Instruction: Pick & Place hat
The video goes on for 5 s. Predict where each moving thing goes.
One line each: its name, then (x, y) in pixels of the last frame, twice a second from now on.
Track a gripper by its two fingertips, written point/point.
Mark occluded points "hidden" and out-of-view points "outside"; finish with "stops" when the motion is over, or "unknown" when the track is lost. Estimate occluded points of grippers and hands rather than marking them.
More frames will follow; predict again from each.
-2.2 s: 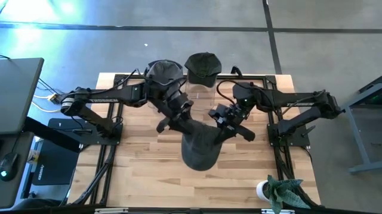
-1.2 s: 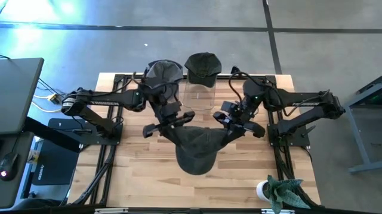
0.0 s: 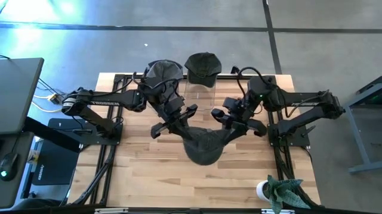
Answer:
dark green baseball cap: (204, 145) (204, 142) (206, 136) (215, 117) (217, 96) (217, 93) (219, 93) (225, 86) (227, 82) (229, 81) (232, 79)
robot's left gripper: (192, 140)/(192, 140) (195, 137)/(195, 137) (200, 128)/(198, 129) (186, 115)/(185, 120) (184, 106)/(187, 115) (194, 104)/(195, 115) (199, 102)/(200, 111) (193, 97)/(196, 106) (199, 93)/(204, 102) (203, 90)/(208, 99) (204, 85)/(209, 94)
robot's right gripper: (225, 143)/(222, 142) (214, 134)/(206, 129) (209, 132)/(208, 131) (212, 110)/(212, 110) (219, 86)/(219, 86) (220, 82)/(220, 82) (220, 82)/(220, 82) (230, 73)/(230, 73) (232, 69)/(232, 69) (234, 68)/(234, 68) (234, 64)/(234, 64)

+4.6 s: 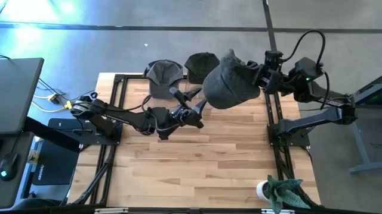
dark green baseball cap: (230, 81) (233, 78) (230, 75) (227, 74) (226, 74) (226, 75) (221, 76) (222, 86) (218, 104) (210, 103) (208, 90)
robot's left gripper: (202, 88)/(208, 97) (204, 85)/(210, 94) (205, 85)/(210, 95) (204, 85)/(210, 94) (204, 85)/(209, 94) (208, 91)/(208, 92) (201, 90)/(201, 90) (200, 98)/(200, 98) (197, 115)/(197, 115) (192, 114)/(192, 114) (190, 103)/(190, 103)
robot's right gripper: (233, 68)/(233, 68) (235, 61)/(235, 61) (227, 58)/(227, 58) (230, 51)/(230, 51) (226, 57)/(225, 57) (225, 59)/(224, 60) (224, 66)/(221, 66) (231, 67)/(227, 66) (231, 84)/(230, 83) (246, 108)/(250, 103) (240, 97)/(237, 100)

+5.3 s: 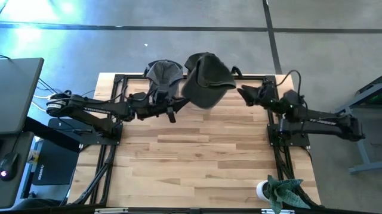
dark green baseball cap: (208, 81) (209, 82) (210, 83) (210, 82) (207, 77) (204, 73) stops
robot's left gripper: (190, 100)/(190, 100) (191, 102)/(191, 102) (191, 103)/(191, 103) (191, 105)/(191, 106) (183, 112)/(185, 115) (172, 78)/(175, 81) (175, 71)/(178, 75) (192, 71)/(195, 74) (191, 65)/(194, 68) (196, 71)/(199, 73) (195, 66)/(198, 68)
robot's right gripper: (242, 87)/(237, 90) (229, 80)/(230, 78) (219, 79)/(221, 75) (214, 73)/(214, 73) (205, 74)/(205, 74) (202, 69)/(202, 69) (203, 67)/(203, 67) (203, 58)/(206, 57) (208, 57)/(212, 56) (211, 71)/(211, 71) (213, 61)/(213, 61)

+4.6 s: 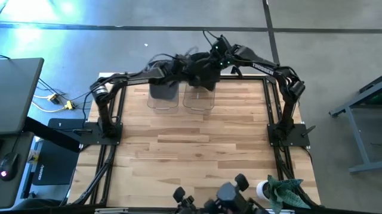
robot's left gripper: (199, 72)/(202, 74) (193, 64)/(196, 66) (187, 61)/(190, 63) (191, 59)/(194, 61) (183, 61)/(187, 63) (186, 57)/(190, 59) (176, 63)/(176, 64) (166, 75)/(166, 75) (169, 89)/(169, 89) (170, 100)/(170, 100) (161, 108)/(161, 108)
robot's right gripper: (213, 67)/(213, 66) (212, 61)/(213, 61) (209, 64)/(209, 64) (209, 69)/(209, 69) (213, 61)/(213, 61) (214, 61)/(214, 61) (228, 75)/(228, 75) (243, 102)/(243, 102) (242, 128)/(242, 128) (241, 130)/(241, 130) (240, 127)/(240, 127)

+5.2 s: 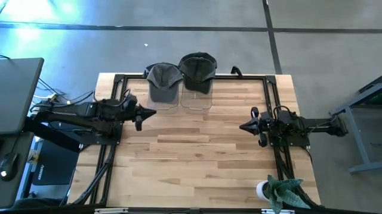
robot's left gripper: (157, 111)/(157, 111) (152, 123)/(152, 123) (150, 128)/(150, 128) (150, 127)/(150, 127) (152, 129)/(152, 129) (151, 128)/(151, 128) (152, 122)/(152, 122) stops

